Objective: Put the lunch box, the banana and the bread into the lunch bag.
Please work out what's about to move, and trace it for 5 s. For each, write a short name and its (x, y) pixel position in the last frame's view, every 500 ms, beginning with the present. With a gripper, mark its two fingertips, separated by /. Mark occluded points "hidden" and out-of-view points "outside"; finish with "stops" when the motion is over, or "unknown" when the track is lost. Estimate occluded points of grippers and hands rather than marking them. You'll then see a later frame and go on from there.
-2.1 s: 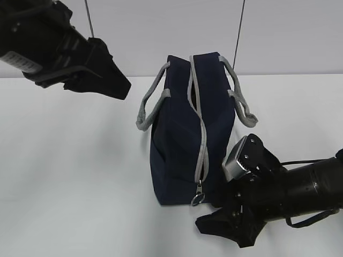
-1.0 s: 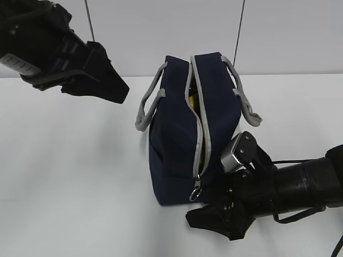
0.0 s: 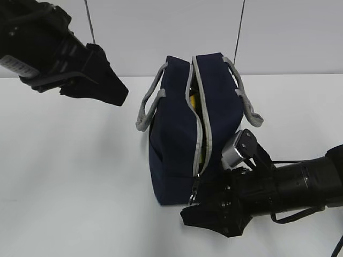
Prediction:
navy lunch bag: (192, 128) (193, 128) (193, 128) (193, 128) (194, 128) (194, 128) (193, 126) (192, 124) (191, 120) (190, 116) (188, 112)
robot's right gripper: (182, 229)/(190, 205) (183, 228)/(191, 206) (188, 222)/(192, 212) (192, 218)/(192, 217) (194, 209)/(194, 209) (206, 226)/(206, 226) (207, 202)/(207, 202) (204, 168)/(204, 168) (198, 131)/(198, 131) (197, 97)/(197, 97) (194, 77)/(194, 77)

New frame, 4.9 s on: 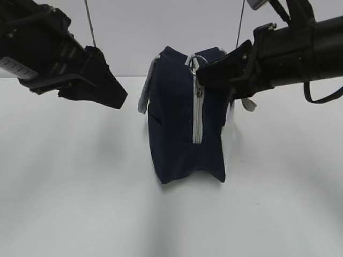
navy lunch bag: (189, 114) (188, 112) (188, 113) (188, 114) (189, 114) (190, 114) (190, 114) (191, 114) (191, 114) (190, 124) (189, 129)
robot's left gripper: (102, 94)/(123, 100) (101, 95)/(123, 101) (126, 106)/(144, 115) (152, 129)/(167, 144) (164, 129)/(179, 141) (169, 135)/(183, 146) (176, 141)/(177, 141) (176, 141)/(177, 141) (178, 141)/(179, 142) (174, 163)/(175, 163) (176, 170)/(177, 170)
robot's right gripper: (195, 80)/(195, 80) (194, 69)/(194, 69) (194, 71)/(194, 71) (193, 84)/(193, 84) (190, 85)/(190, 85) (190, 85)/(190, 85) (190, 86)/(190, 86) (187, 69)/(187, 69) (193, 59)/(193, 59) (193, 54)/(193, 54) (184, 54)/(184, 54)

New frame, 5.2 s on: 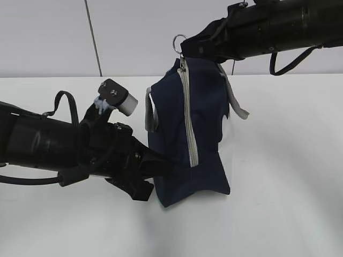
navy lunch bag: (189, 131) (190, 135) (191, 139) (192, 142) (193, 143) (193, 143) (193, 142) (192, 144) (191, 142) (191, 139) (192, 137)
robot's left gripper: (177, 171)/(177, 171) (178, 171)/(178, 172) (156, 154)/(174, 158) (140, 128)/(156, 107) (150, 124)/(167, 98) (169, 126)/(180, 110) (175, 119)/(175, 118) (174, 122)/(174, 122) (174, 123)/(175, 123) (175, 129)/(175, 129) (174, 139)/(175, 139)
robot's right gripper: (181, 51)/(181, 51) (194, 51)/(194, 51) (184, 60)/(184, 60) (183, 71)/(183, 71) (184, 74)/(184, 74) (184, 75)/(184, 75) (184, 78)/(184, 78) (175, 83)/(175, 83) (183, 68)/(183, 68) (178, 60)/(178, 60) (173, 51)/(173, 51)

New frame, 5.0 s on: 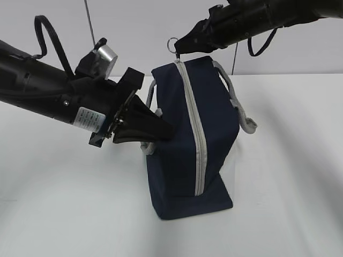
robot's left gripper: (175, 138)/(175, 138) (173, 149)/(173, 149) (170, 144)/(172, 143) (128, 89)/(138, 63) (149, 72)/(158, 48) (166, 84)/(176, 65) (174, 83)/(181, 70) (178, 80)/(179, 80) (180, 82)/(180, 81) (183, 76)/(183, 76) (184, 64)/(184, 63)
robot's right gripper: (174, 51)/(174, 51) (175, 63)/(175, 63) (177, 62)/(177, 62) (179, 65)/(179, 65) (181, 66)/(181, 66) (182, 67)/(182, 67) (182, 68)/(182, 68) (183, 69)/(183, 69) (185, 73)/(185, 73) (183, 77)/(183, 77) (184, 79)/(184, 79)

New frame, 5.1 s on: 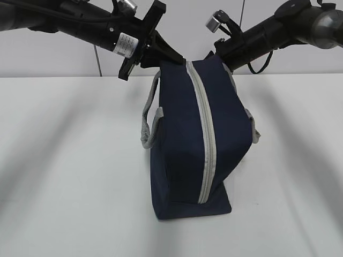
robot's left gripper: (184, 63)/(184, 63) (184, 63)/(185, 63) (173, 72)/(185, 59) (120, 65)/(141, 53) (62, 58)/(88, 55) (18, 91)/(48, 91) outside outside stops
robot's right gripper: (186, 82)/(186, 82) (190, 87)/(190, 87) (181, 63)/(186, 57) (192, 42)/(204, 46) (211, 60)/(229, 64) (262, 84)/(287, 87) (340, 113)/outside outside outside stops

